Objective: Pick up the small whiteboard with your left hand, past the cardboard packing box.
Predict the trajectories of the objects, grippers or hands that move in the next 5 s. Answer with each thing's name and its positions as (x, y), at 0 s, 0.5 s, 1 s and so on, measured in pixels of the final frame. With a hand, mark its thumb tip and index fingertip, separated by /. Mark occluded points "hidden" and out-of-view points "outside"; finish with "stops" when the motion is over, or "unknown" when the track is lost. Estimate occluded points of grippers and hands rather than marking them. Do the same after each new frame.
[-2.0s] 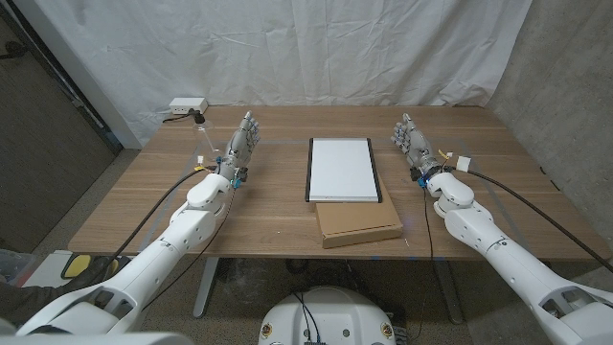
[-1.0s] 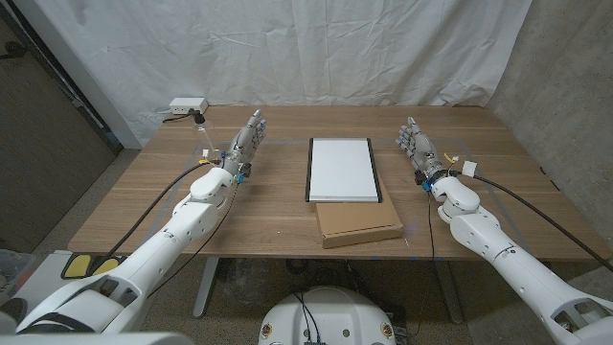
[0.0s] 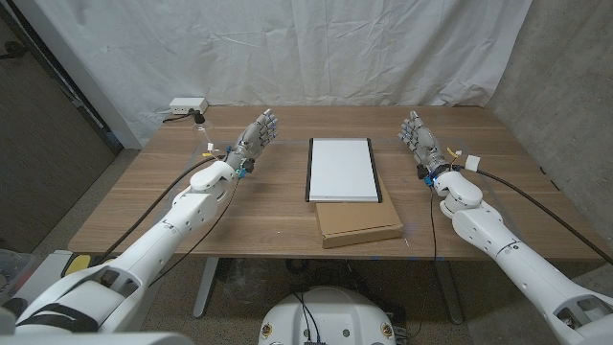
left robot hand: (270, 109)/(276, 117) (270, 109)/(277, 119) (269, 108)/(279, 120) (268, 107)/(280, 121) (268, 104)/(283, 121) (269, 103)/(285, 123) (273, 105)/(290, 125) (276, 106)/(294, 127) (280, 106)/(298, 129) (284, 108)/(303, 133) (288, 109)/(306, 134)

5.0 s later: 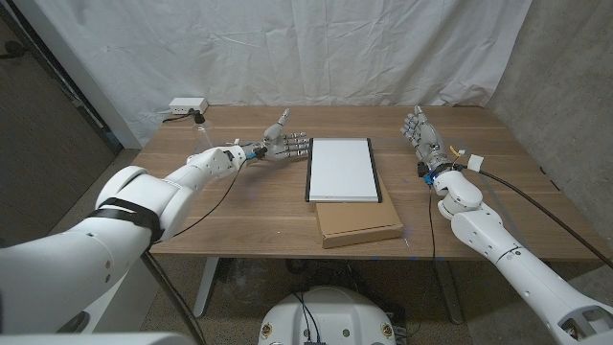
left robot hand: (288, 109)/(306, 134) (292, 111)/(309, 136) (299, 114)/(313, 138) (306, 117)/(316, 139) (312, 120)/(320, 141) (317, 123)/(323, 143) (321, 125)/(326, 145) (323, 128)/(327, 148) (323, 131)/(327, 149) (323, 134)/(327, 149) (324, 136)/(326, 149)

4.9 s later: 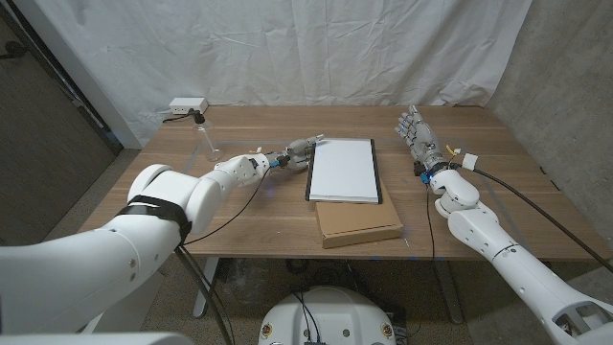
small whiteboard with black edges: (344, 170) (344, 169) (342, 167) (334, 166) (333, 164) (332, 161) (331, 159) (330, 157) (330, 154) (329, 150) (328, 145)
left robot hand: (324, 136)/(327, 149) (324, 138)/(326, 149) (323, 140)/(325, 148) (321, 140)/(323, 147) (320, 138)/(322, 145) (319, 136)/(321, 144) (317, 134)/(320, 142) (316, 131)/(319, 139) (315, 127)/(318, 135) (314, 123)/(317, 130) (313, 117)/(316, 124)

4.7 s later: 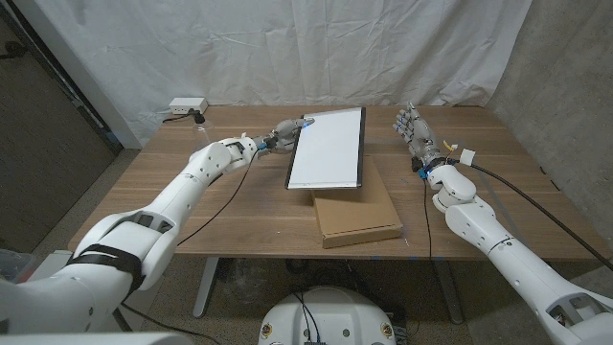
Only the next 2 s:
small whiteboard with black edges: (329, 149) (328, 143) (327, 138) (327, 132) (327, 126)
left robot hand: (314, 121)/(316, 128) (313, 114)/(315, 122) (312, 107)/(315, 115) (312, 100)/(314, 108) (311, 93)/(313, 101)

